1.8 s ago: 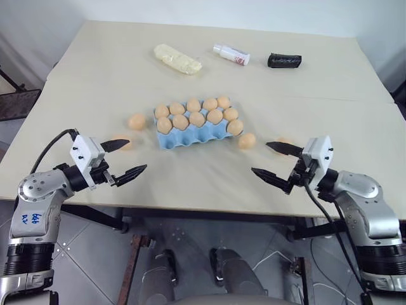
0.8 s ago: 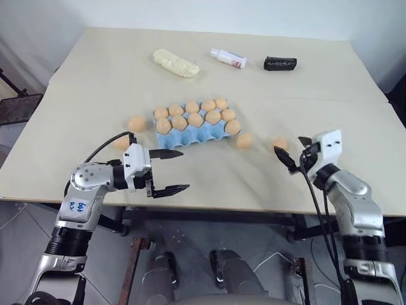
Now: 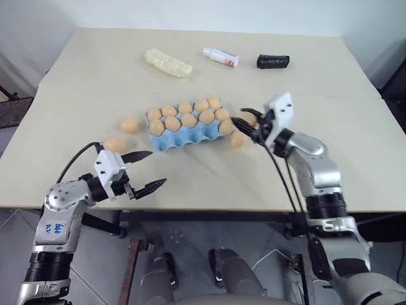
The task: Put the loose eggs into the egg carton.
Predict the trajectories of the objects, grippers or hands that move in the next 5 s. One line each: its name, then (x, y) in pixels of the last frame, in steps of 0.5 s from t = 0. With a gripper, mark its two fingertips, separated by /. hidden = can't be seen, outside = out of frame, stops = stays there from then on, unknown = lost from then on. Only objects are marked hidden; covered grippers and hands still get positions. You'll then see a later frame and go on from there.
brown egg: (248, 119) (222, 128) (215, 132) (217, 132) (218, 132) (213, 132) hidden hidden hidden (212, 132) (215, 132)
brown egg: (238, 140) hidden (245, 142) (246, 143) (245, 144) (232, 143) (204, 132) (197, 131) (195, 133) (194, 135) (198, 135)
brown egg: (114, 146) (115, 145) (121, 143) (124, 143) (122, 144) (118, 144) (115, 145) (115, 146) (116, 146) (118, 145) (124, 139)
left gripper: (153, 152)/(167, 179) (143, 150)/(161, 175) (154, 151)/(170, 176) (165, 152)/(178, 178) (156, 155)/(171, 181) (141, 156)/(159, 179) (134, 155)/(154, 177) (116, 151)/(139, 168) (94, 147)/(121, 159) (84, 139)/(114, 146) (114, 138)/(135, 144)
right gripper: (240, 109)/(231, 118) (225, 107)/(209, 122) (260, 139)/(240, 155) (270, 145)/(251, 161) (243, 136)/(229, 150) (225, 134)/(214, 147) (199, 122)/(187, 136) (205, 127)/(194, 145) (220, 136)/(210, 159) (232, 143)/(222, 169) (231, 136)/(219, 163)

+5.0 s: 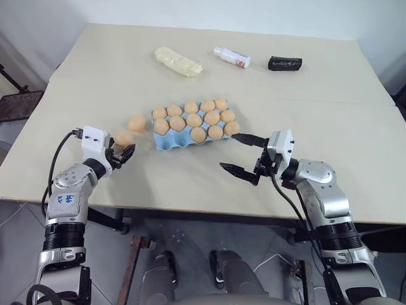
brown egg: (124, 139) (131, 130) (130, 136) (131, 136) (133, 133) (154, 131) (186, 129) (186, 135) stops
left gripper: (114, 138)/(135, 144) (130, 134)/(135, 137) (120, 117)/(139, 126) (120, 111)/(146, 123) (130, 122)/(152, 130) (155, 122)/(171, 132) (193, 113)/(206, 130) (146, 120)/(167, 139) (106, 130)/(132, 143) (110, 119)/(136, 130) (124, 116)/(148, 125)
right gripper: (231, 136)/(219, 163) (230, 138)/(218, 164) (234, 140)/(221, 166) (236, 141)/(223, 166) (237, 139)/(223, 165) (238, 141)/(224, 166) (242, 141)/(226, 166) (238, 139)/(224, 165) (232, 138)/(219, 165) stops

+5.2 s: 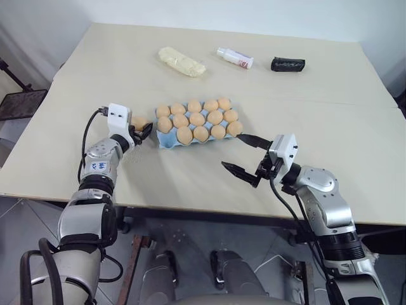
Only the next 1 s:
brown egg: (139, 123) (140, 118) (161, 129)
left gripper: (130, 114)/(153, 123) (140, 109)/(154, 119) (164, 119)/(176, 133)

